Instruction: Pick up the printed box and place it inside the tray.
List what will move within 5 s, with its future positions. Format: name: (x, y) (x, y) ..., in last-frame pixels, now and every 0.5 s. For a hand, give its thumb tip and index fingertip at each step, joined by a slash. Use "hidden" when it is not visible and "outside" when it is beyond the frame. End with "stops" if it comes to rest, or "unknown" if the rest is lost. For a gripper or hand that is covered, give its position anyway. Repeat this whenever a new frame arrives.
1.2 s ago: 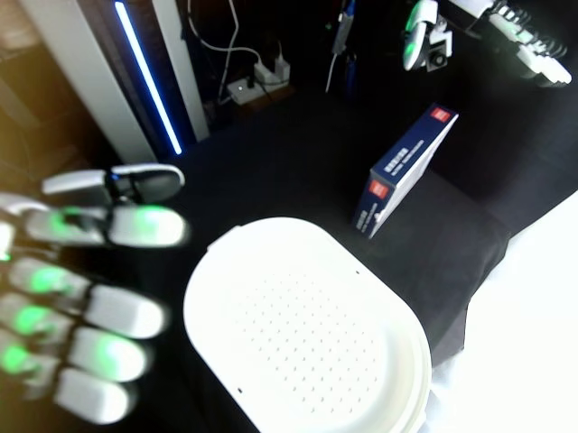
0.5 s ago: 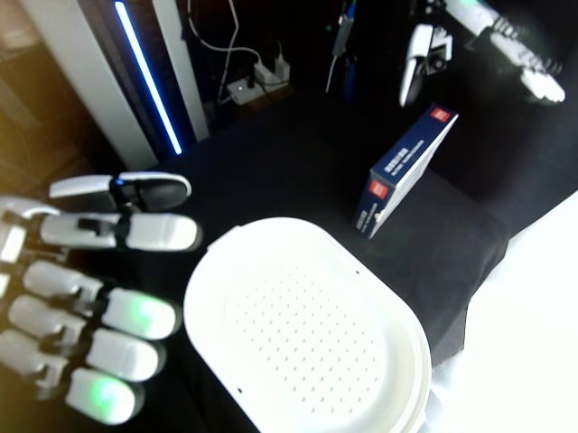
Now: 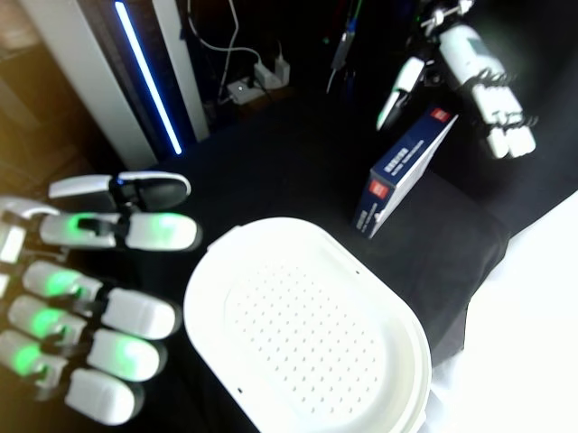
blue and white printed box: (405, 170) (400, 177) (394, 181) (409, 159) (406, 115) (347, 116) (338, 125) (329, 134) (329, 141) (334, 145) (333, 160)
left robot hand: (188, 187)/(199, 232) (188, 186)/(199, 231) (188, 186)/(198, 233) (192, 177)/(211, 231) (230, 162)/(285, 208) (275, 135)/(354, 158) (283, 143)/(355, 164) (290, 150)/(356, 171) (298, 154)/(362, 171) (306, 151)/(366, 161) (310, 157)/(361, 157)
right robot hand: (380, 128)/(499, 155) (378, 150)/(473, 188) (388, 153)/(414, 179) (401, 131)/(428, 159) (416, 95)/(443, 116) (381, 92)/(397, 125) (369, 81)/(393, 138) (357, 70)/(390, 152) (388, 66)/(455, 141) (432, 68)/(525, 118) (444, 68)/(525, 105)

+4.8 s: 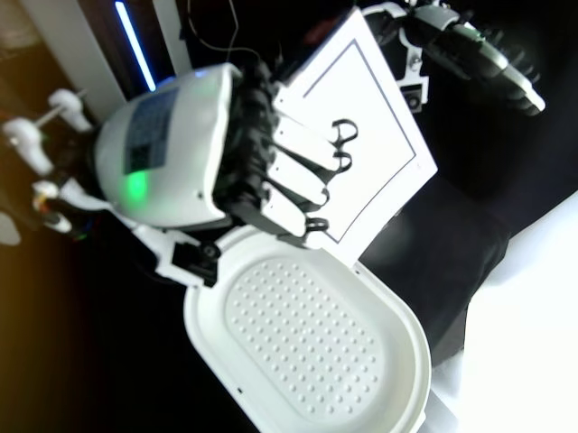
blue and white printed box: (336, 146) (329, 180) (316, 236) (308, 267) (304, 290) (300, 288) (296, 289) (285, 254) (281, 267) (271, 283) (272, 289)
left robot hand: (312, 144)/(363, 149) (307, 176)/(358, 170) (292, 223)/(361, 219) (284, 249)/(366, 239) (281, 253)/(422, 203) (277, 253)/(420, 207) (271, 255)/(407, 222) (244, 264)/(406, 216) (226, 289)/(373, 263) (206, 311)/(363, 285) (207, 315)/(363, 289)
right robot hand: (443, 68)/(528, 108) (447, 68)/(519, 99) (448, 74)/(506, 104) (451, 79)/(495, 107) (449, 77)/(477, 115) (447, 77)/(463, 111) (446, 77)/(456, 110) (441, 79)/(488, 108) (433, 81)/(485, 113) (432, 83)/(481, 115) (430, 83)/(479, 115)

